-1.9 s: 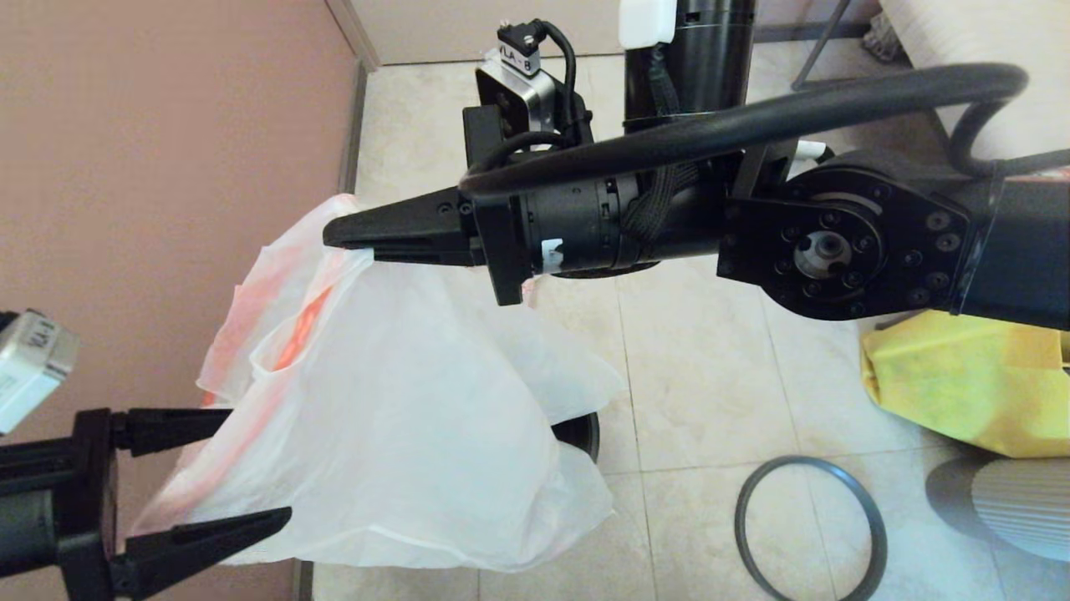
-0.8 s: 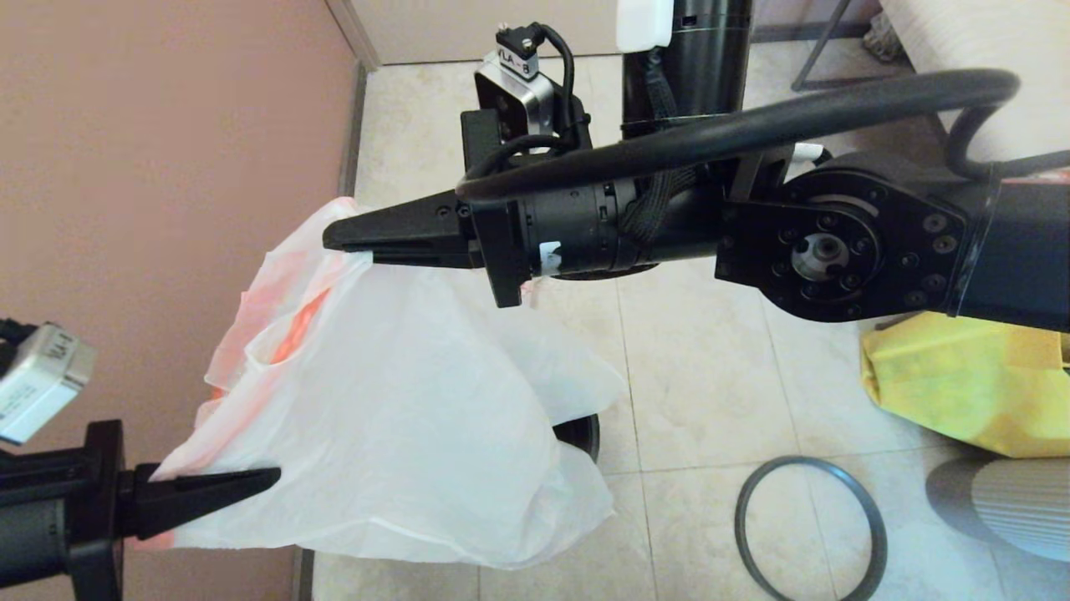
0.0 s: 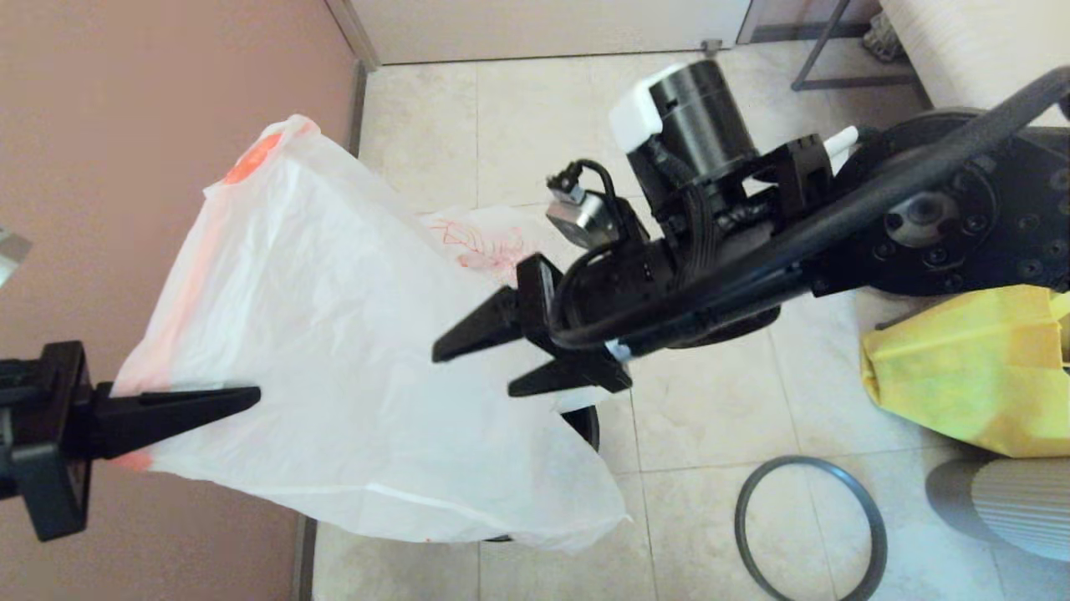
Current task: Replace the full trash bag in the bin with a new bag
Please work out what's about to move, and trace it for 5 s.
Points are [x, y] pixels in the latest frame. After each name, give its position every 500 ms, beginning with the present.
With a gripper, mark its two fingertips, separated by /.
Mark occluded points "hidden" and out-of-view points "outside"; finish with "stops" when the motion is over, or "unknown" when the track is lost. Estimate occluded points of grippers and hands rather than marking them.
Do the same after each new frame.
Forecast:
white plastic bag with orange trim: [348, 354] [351, 370] [331, 366] [358, 358] [385, 351] [397, 346] [401, 347] [404, 349] [402, 349] stops
black round trash bin: [507, 456] [507, 456] [507, 456] [507, 456] [507, 456] [507, 456] [507, 456] [507, 456] [503, 455] [494, 452] [477, 451]
robot's left gripper: [255, 390]/[256, 392] [254, 379]/[255, 380] [236, 361]/[236, 363] [267, 383]/[268, 385] [348, 411]/[349, 413] [360, 417]/[360, 419] [376, 429]/[377, 430] [383, 432]/[383, 434] stops
robot's right gripper: [426, 353]/[507, 384] [540, 436]/[572, 438] [514, 458]/[515, 458] [497, 423]/[498, 423] [502, 448]/[504, 447] [548, 437]/[550, 437] [579, 332]/[580, 332] [565, 330]/[566, 331] [544, 350]/[546, 350] [537, 388]/[538, 388] [519, 403]/[521, 403]

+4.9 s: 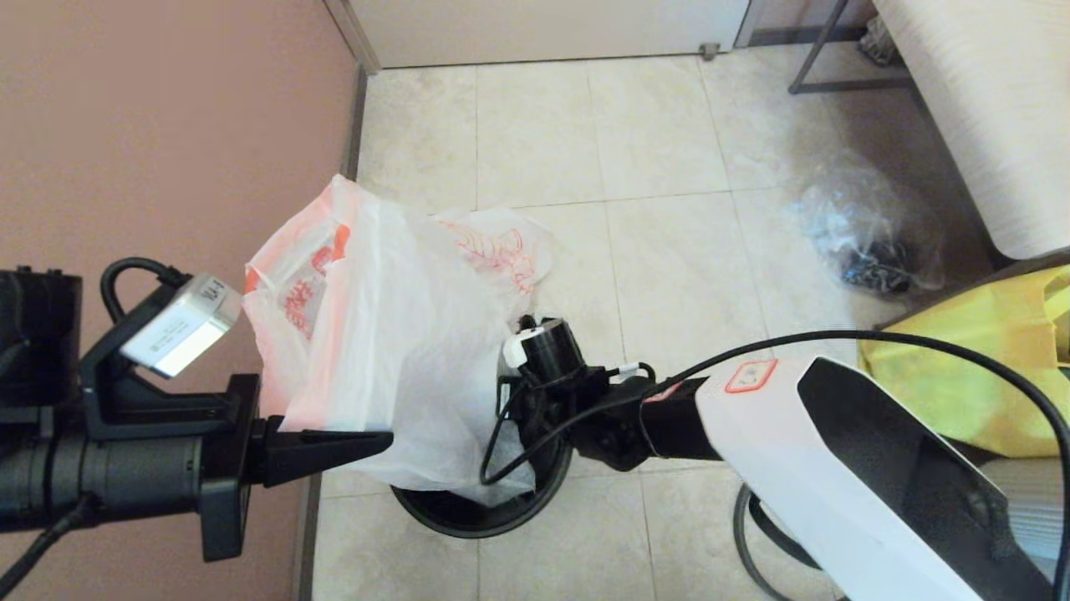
white plastic bag with orange trim: [393, 346] [398, 352] [396, 354] [409, 360] [421, 366] [414, 371] [406, 377] [408, 381] [408, 386] [398, 402] [395, 404]
robot's left gripper: [388, 435]/[389, 437] [385, 434]/[385, 436] [383, 439]/[384, 441] [394, 450]/[395, 451] [442, 491]/[442, 493] [443, 534]/[444, 536] [465, 512]/[466, 513] [470, 519]/[471, 520] [481, 536]/[481, 538] [489, 571]/[489, 573] [484, 574]/[484, 576]
robot's right gripper: [524, 398]/[525, 398] [520, 431]/[521, 430] [504, 425]/[505, 424] [553, 469]/[554, 468] [637, 407]/[638, 406] [613, 316]/[615, 316] [552, 263]/[580, 263] [488, 286]/[558, 279] [479, 354]/[559, 325] [465, 385]/[543, 334] [460, 398]/[534, 335]

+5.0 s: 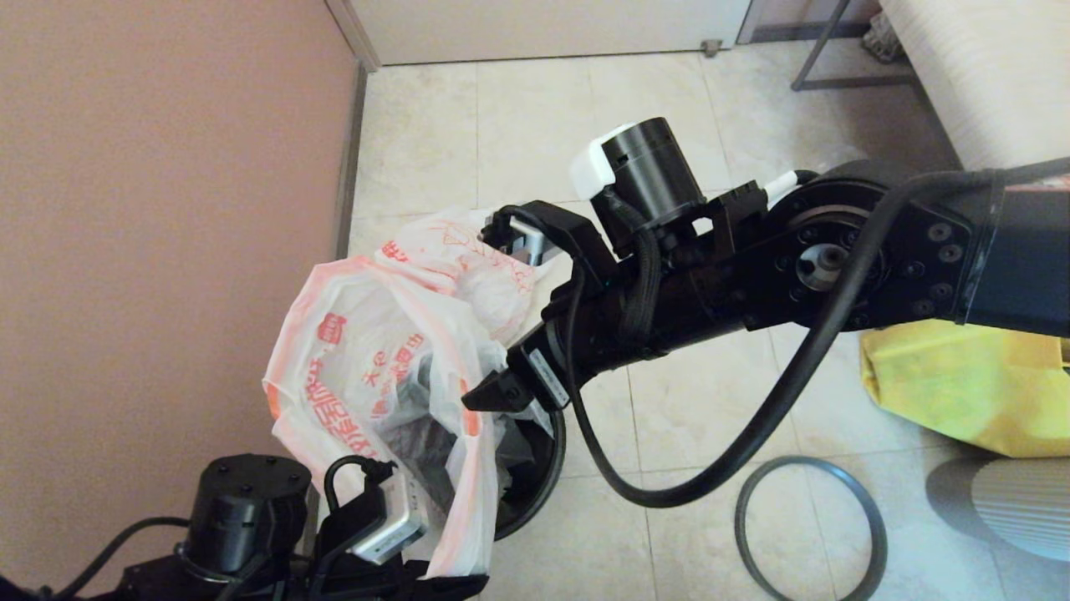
white plastic bag with orange trim: [395, 404] [393, 406] [390, 412] [391, 417] [394, 416] [396, 411] [408, 401] [422, 393] [422, 397] [427, 402] [431, 414]
robot's left gripper: [484, 574]/[484, 576] [478, 577]/[479, 579] [474, 593]/[475, 595] [484, 584]/[485, 585] [489, 573]/[490, 574] [488, 557]/[488, 559] [526, 523]/[526, 525] [549, 508]/[550, 509] [552, 508]/[553, 510] [562, 523]/[563, 525] [565, 555]/[565, 556]
robot's right gripper: [460, 398]/[534, 335] [463, 441]/[522, 359] [445, 439]/[504, 357] [447, 444]/[505, 362] [477, 472]/[509, 408] [504, 432]/[504, 431] [514, 301]/[516, 300] [550, 297]/[551, 295] [522, 367]/[559, 324] [513, 398]/[553, 330] [511, 426]/[551, 347]

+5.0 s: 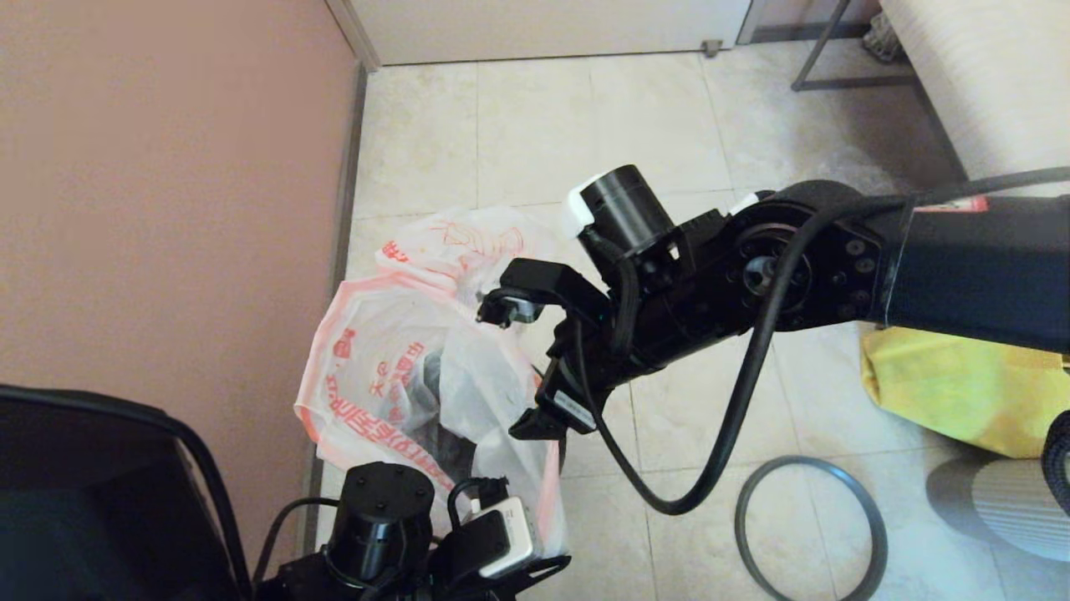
robot's left gripper: [565, 555]/[565, 556] [563, 565]/[564, 567] [557, 562]/[558, 564] [534, 540]/[535, 542] [532, 507]/[534, 508] [525, 466]/[552, 497] [466, 425]/[527, 458] [392, 456]/[474, 469] [399, 423]/[498, 429] [359, 555]/[469, 552] [342, 599]/[444, 560]
robot's right gripper: [511, 426]/[551, 347] [525, 426]/[546, 378] [537, 401]/[538, 399] [535, 353]/[536, 352] [538, 357]/[539, 356] [548, 355]/[549, 353] [557, 344]/[558, 343] [553, 322]/[554, 321] [548, 325]/[550, 324] [550, 323]/[551, 323] [554, 311]/[555, 311]

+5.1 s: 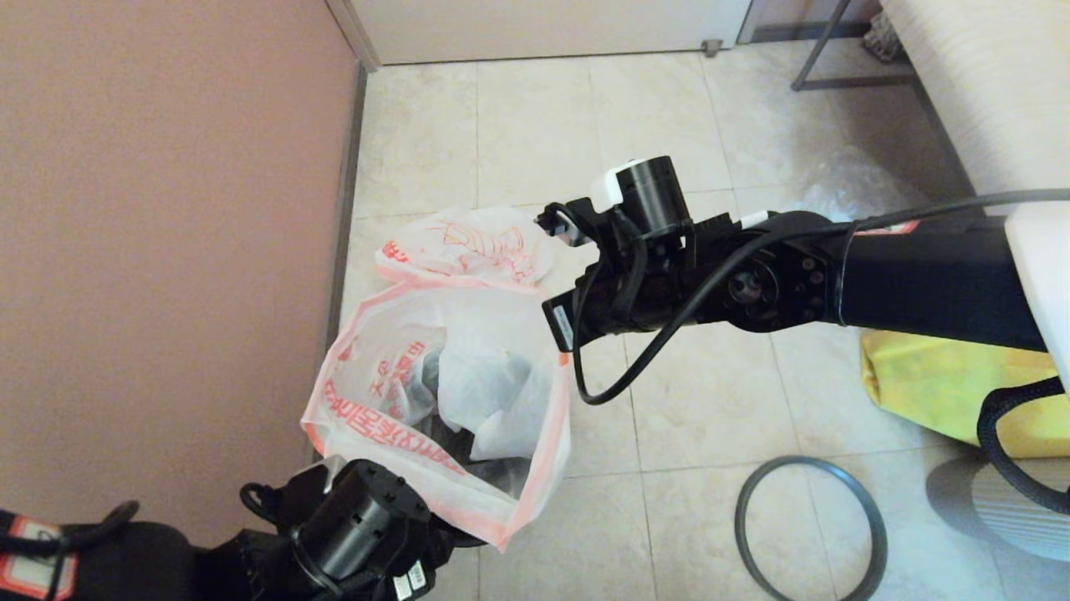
white plastic bag with orange trim: [443, 409] [441, 411] [445, 400] [439, 394] [444, 390] [452, 387] stops
robot's left gripper: [353, 584]/[450, 539] [370, 559]/[459, 513] [390, 523]/[460, 484] [428, 455]/[431, 453] [426, 456]/[427, 455] [405, 470]/[449, 445] [415, 460]/[472, 426] [397, 447]/[462, 406] [396, 457]/[462, 416] [413, 445]/[440, 428] [425, 436]/[426, 436]
robot's right gripper: [553, 311]/[555, 311] [553, 316]/[555, 315] [550, 305]/[552, 304] [544, 306]/[546, 306] [555, 297]/[557, 296] [561, 289]/[562, 288] [562, 282]/[563, 282] [563, 275]/[565, 275] [565, 267]/[567, 267] [566, 269]/[567, 268] [559, 284]/[575, 279]

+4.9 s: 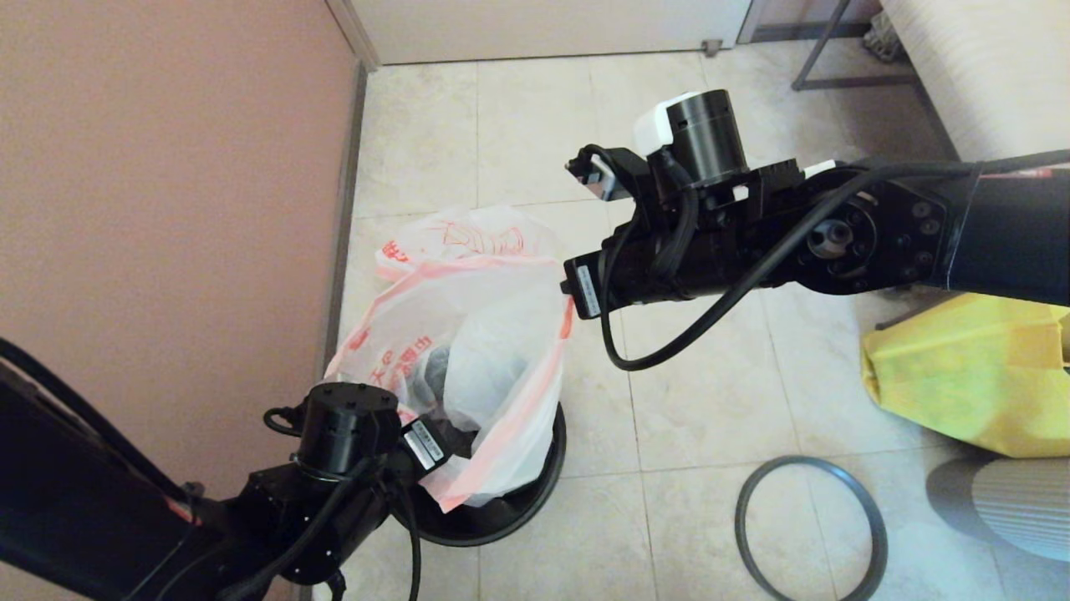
white plastic bag with orange trim: [453, 379] [452, 379] [450, 383] [450, 385] [441, 414] [440, 466] [441, 476] [440, 462] [440, 434] [446, 401] [447, 397]
black round trash bin: [471, 449] [471, 449] [471, 449] [471, 449] [471, 449] [471, 444] [465, 438] [457, 432] [451, 417] [454, 402] [456, 394]
robot's left gripper: [425, 437]/[426, 436] [425, 436]/[426, 435] [425, 441]/[426, 440] [423, 443]/[424, 442] [415, 450]/[417, 449] [385, 549]/[387, 549] outside [380, 593]/[381, 593] [369, 546]/[370, 545] [390, 467]/[391, 467] [383, 460]/[406, 455]
robot's right gripper: [564, 282]/[573, 279] [550, 338]/[610, 322] [508, 320]/[589, 310] [507, 366]/[569, 356] [543, 424]/[545, 424] [571, 529]/[572, 528] [558, 530]/[560, 530] [553, 494]/[554, 494] [551, 446]/[553, 445] [556, 409]/[557, 409] [541, 408]/[570, 408]

